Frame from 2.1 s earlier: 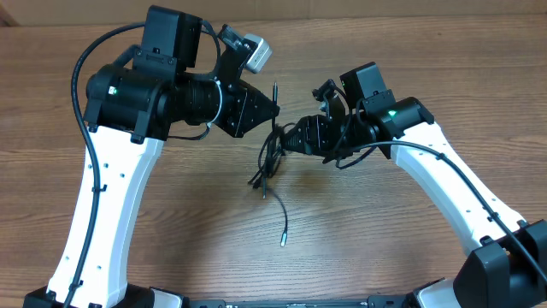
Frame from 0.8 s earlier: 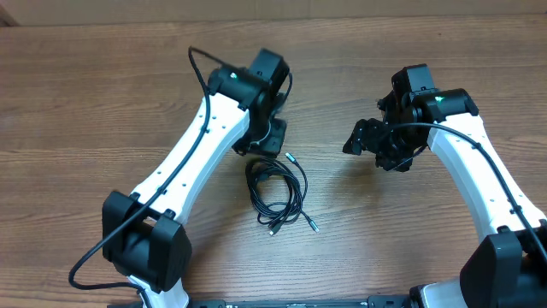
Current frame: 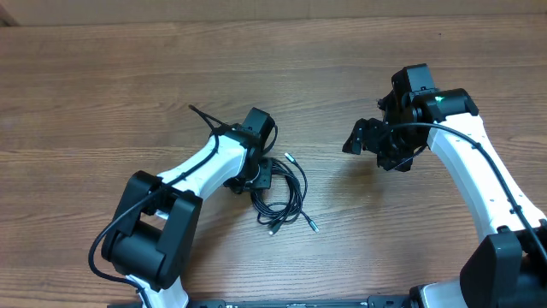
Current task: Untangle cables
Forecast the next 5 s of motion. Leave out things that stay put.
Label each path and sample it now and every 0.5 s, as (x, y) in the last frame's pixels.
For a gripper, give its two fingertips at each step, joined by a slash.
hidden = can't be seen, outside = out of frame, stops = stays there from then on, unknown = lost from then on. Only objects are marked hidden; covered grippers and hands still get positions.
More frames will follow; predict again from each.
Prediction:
short black cable: (278, 194) (289, 191) (296, 188) (289, 182) (279, 169) (276, 158) (278, 149) (279, 140) (283, 123) (291, 113) (321, 132)
long coiled black cable: (278, 192) (289, 184) (297, 176) (288, 168) (279, 156) (280, 149) (281, 153) (283, 154) (285, 143) (294, 133) (328, 146)
robot's left gripper: (249, 187)/(258, 188) (272, 187)/(273, 187) (283, 163)/(283, 163) (269, 153)/(269, 154) (241, 120)/(242, 120) (249, 129)/(250, 129) (250, 133)/(250, 133) (272, 113)/(272, 113) (273, 96)/(273, 96) (277, 79)/(277, 79) (245, 42)/(245, 42)
robot's right gripper: (347, 150)/(376, 162) (325, 158)/(351, 160) (306, 166)/(328, 162) (295, 169)/(295, 169) (300, 174)/(300, 173) (309, 148)/(310, 147) (352, 144)/(367, 150) (329, 138)/(342, 143) (308, 136)/(327, 141) (307, 119)/(327, 129) (326, 121)/(345, 135)

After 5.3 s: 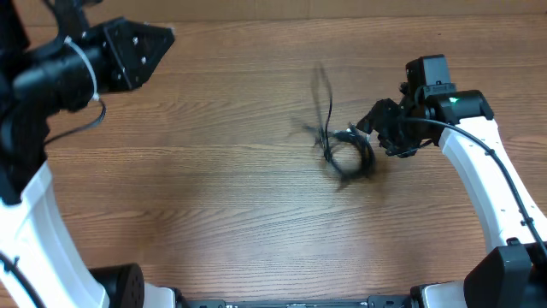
short black cable: (338, 144) (329, 144) (329, 144) (329, 144) (329, 144) (327, 142) (323, 140) stops
long coiled black cable: (348, 154) (344, 154) (345, 154) (345, 154) (345, 154) (343, 153) (338, 152) stops
robot's left gripper: (168, 37)/(169, 37) (209, 65)/(209, 65) (304, 92)/(305, 92) (338, 129)/(338, 129) (330, 146)/(339, 150) (325, 148)/(333, 152) (313, 146)/(324, 151) (318, 142)/(327, 146) (281, 86)/(306, 91) (267, 85)/(293, 88) (269, 86)/(297, 89)
robot's right gripper: (361, 129)/(381, 143) (364, 141)/(384, 152) (402, 137)/(425, 154) (402, 139)/(428, 156) (402, 140)/(428, 157) (402, 139)/(428, 157) (402, 137)/(428, 154) (402, 135)/(428, 153) (361, 142)/(390, 152) (336, 160)/(356, 162) (338, 157)/(348, 157)

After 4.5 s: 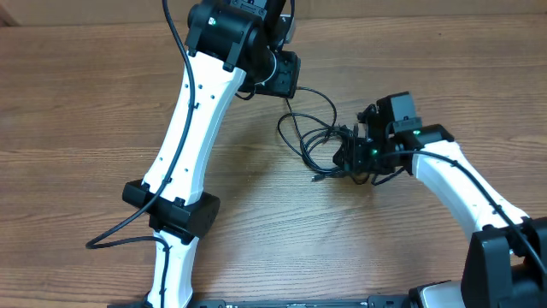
short black cable: (320, 138) (320, 138) (317, 137) (312, 137) (301, 177) (296, 180) (300, 174) (294, 184) stops
long coiled black cable: (334, 152) (334, 152) (333, 151) (330, 150) (333, 174) (331, 173) (334, 169) (326, 184) (330, 195) (335, 203) (335, 201)
robot's left gripper: (267, 85)/(293, 88) (269, 86)/(297, 89) (272, 86)/(295, 89) (281, 88)/(306, 94) (288, 103)/(310, 110) (312, 137)/(324, 150) (303, 132)/(315, 143) (337, 159)/(347, 173) (284, 133)/(302, 138) (278, 151)/(298, 159) (286, 170)/(306, 177)
robot's right gripper: (336, 160)/(356, 162) (338, 157)/(348, 157) (343, 160)/(343, 160) (354, 128)/(354, 128) (365, 110)/(365, 110) (363, 111)/(363, 111) (363, 110)/(363, 110) (361, 107)/(361, 107) (369, 109)/(371, 109) (352, 123)/(378, 127) (356, 120)/(389, 125)

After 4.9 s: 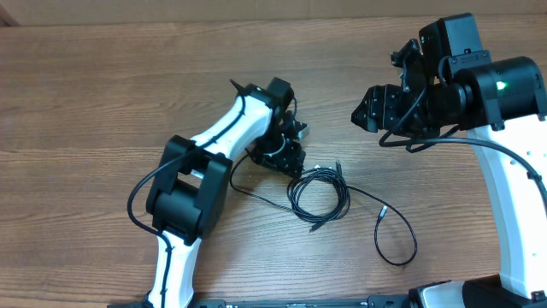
short black cable: (290, 185) (290, 186) (286, 180) (278, 169) (298, 157) (288, 153) (296, 153) (296, 160) stops
long coiled black cable: (335, 203) (336, 195) (331, 178) (320, 153) (314, 118) (302, 115) (304, 116) (302, 123) stops
robot's left gripper: (280, 171)/(299, 178) (300, 172)/(312, 177) (300, 172)/(305, 174) (296, 137)/(296, 137) (293, 101)/(293, 101) (292, 99)/(292, 99) (289, 91)/(289, 91) (297, 95)/(297, 95) stops
robot's right gripper: (357, 120)/(388, 125) (358, 120)/(392, 125) (360, 121)/(395, 127) (361, 116)/(396, 121) (348, 111)/(380, 117) (323, 114)/(353, 117) (318, 111)/(345, 111) (310, 107)/(329, 105) (305, 112)/(322, 110) (299, 115)/(312, 110) (303, 115)/(303, 115)

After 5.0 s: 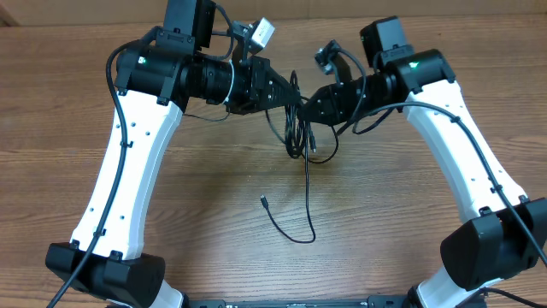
short black cable: (296, 161) (292, 144) (286, 152) (279, 160) (276, 164) (289, 152) (302, 140) (306, 134) (297, 137) (288, 139) (296, 133)
long coiled black cable: (302, 126) (302, 115) (292, 116) (283, 117) (277, 116) (288, 109) (299, 101) (303, 100) (297, 111) (290, 122) (305, 127)
robot's left gripper: (296, 95)/(296, 95) (258, 98)/(259, 98) (241, 95)/(241, 94) (241, 97)/(241, 97) (273, 84)/(273, 84) (298, 53)/(298, 53) (302, 60)/(302, 60) (297, 60)/(297, 59) (255, 67)/(255, 67) (233, 85)/(233, 85) (287, 53)/(288, 53)
robot's right gripper: (303, 115)/(303, 115) (326, 114)/(326, 114) (320, 148)/(320, 148) (383, 130)/(383, 130) (352, 116)/(378, 119) (337, 105)/(359, 107) (306, 92)/(323, 92) (315, 101)/(315, 101) (331, 131)/(331, 131) (335, 125)/(335, 125) (333, 113)/(359, 114)

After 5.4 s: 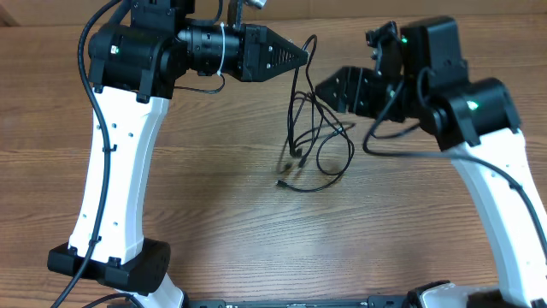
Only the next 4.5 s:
short black cable: (309, 133) (308, 103) (282, 96) (256, 88) (256, 101) (269, 127) (251, 135) (198, 129) (71, 130) (36, 132)
long coiled black cable: (318, 133) (319, 132) (313, 129) (307, 126) stops
robot's left gripper: (304, 55)/(304, 55) (313, 12)/(313, 12) outside outside (277, 59)/(277, 59) (269, 80)/(269, 80) (238, 97)/(239, 97) (173, 103)/(174, 103) outside outside
robot's right gripper: (320, 90)/(343, 96) (310, 79)/(327, 89) (328, 81)/(344, 95) (331, 91)/(352, 99) (324, 92)/(351, 90) (313, 109)/(342, 98) (315, 114)/(346, 103) (319, 122)/(354, 112) (321, 126)/(356, 116) (322, 130)/(358, 121)

